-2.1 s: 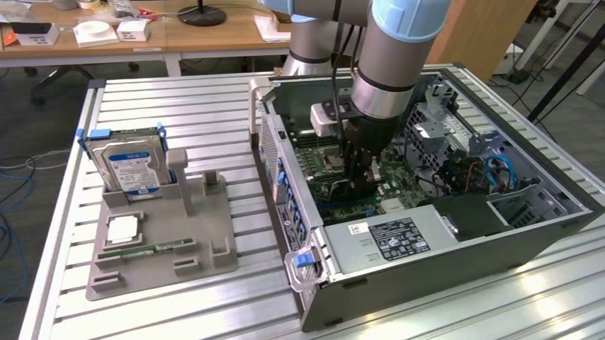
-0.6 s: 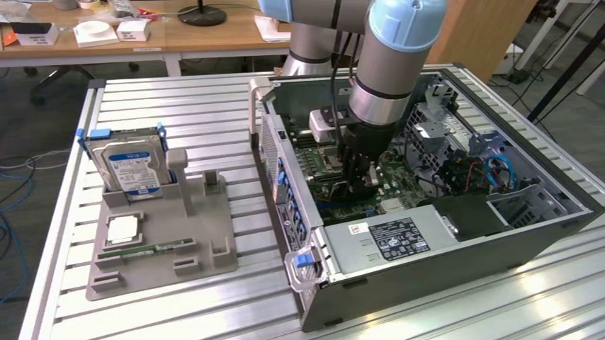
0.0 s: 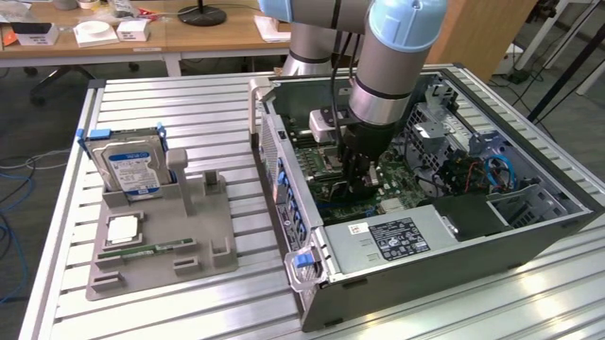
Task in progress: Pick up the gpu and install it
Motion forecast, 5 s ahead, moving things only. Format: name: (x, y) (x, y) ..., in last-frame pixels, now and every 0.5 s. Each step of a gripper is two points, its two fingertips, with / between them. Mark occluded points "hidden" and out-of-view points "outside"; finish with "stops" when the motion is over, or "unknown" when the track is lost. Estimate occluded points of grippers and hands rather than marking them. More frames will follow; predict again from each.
gripper: (345, 189)/(348, 196) (344, 186)/(349, 199) (342, 182)/(351, 202) (341, 177)/(353, 205) (341, 175)/(354, 205) (341, 175)/(354, 205) (342, 173)/(355, 203) (343, 168)/(357, 199) (344, 165)/(358, 195) stops

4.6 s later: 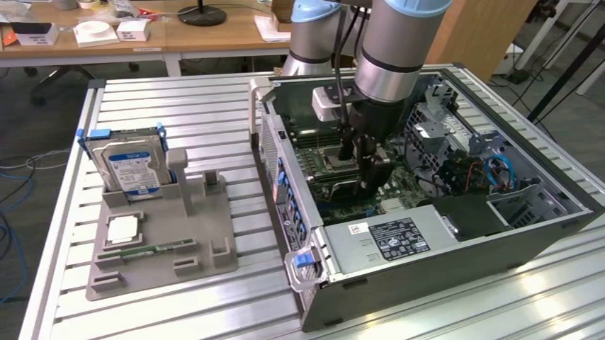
gripper: (345, 161)/(359, 192) (345, 162)/(359, 192) (346, 168)/(356, 188) (348, 174)/(353, 184) (350, 178)/(351, 180) stops

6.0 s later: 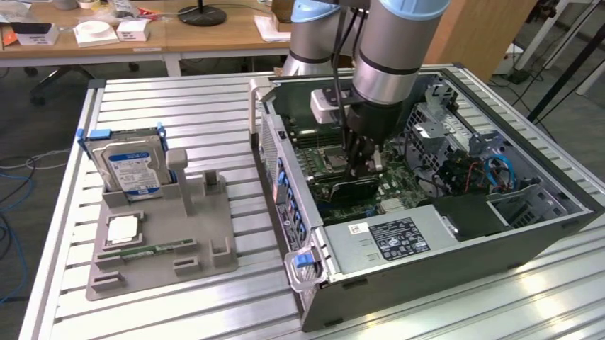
gripper: (350, 180)/(350, 180) (348, 179)/(349, 179) (345, 178)/(345, 179) (344, 181)/(345, 182) (344, 184)/(344, 184) (344, 181)/(344, 181) (342, 178)/(343, 178) (336, 178)/(336, 178) (329, 179)/(329, 179) (322, 178)/(322, 179) (317, 177)/(317, 178)

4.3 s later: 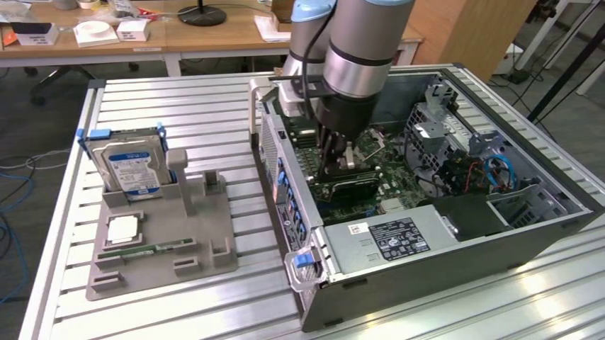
gripper: (325, 179)/(325, 179) (319, 178)/(319, 178) (315, 177)/(315, 177) (311, 176)/(312, 176) (308, 177)/(308, 177) (306, 177)/(306, 177) (304, 176)/(304, 177) (303, 175)/(303, 175) stops

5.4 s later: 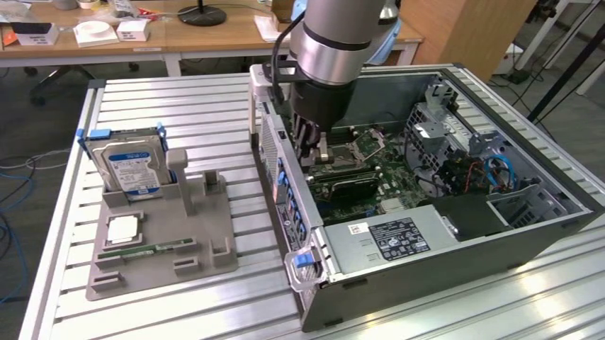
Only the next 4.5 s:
gripper: (300, 172)/(300, 172) (300, 172)/(300, 173) (300, 174)/(300, 174) (301, 174)/(301, 174) (301, 172)/(301, 173) (301, 169)/(302, 170) (304, 169)/(304, 170) (310, 171)/(310, 171) (322, 173)/(322, 173) (334, 174)/(334, 174)

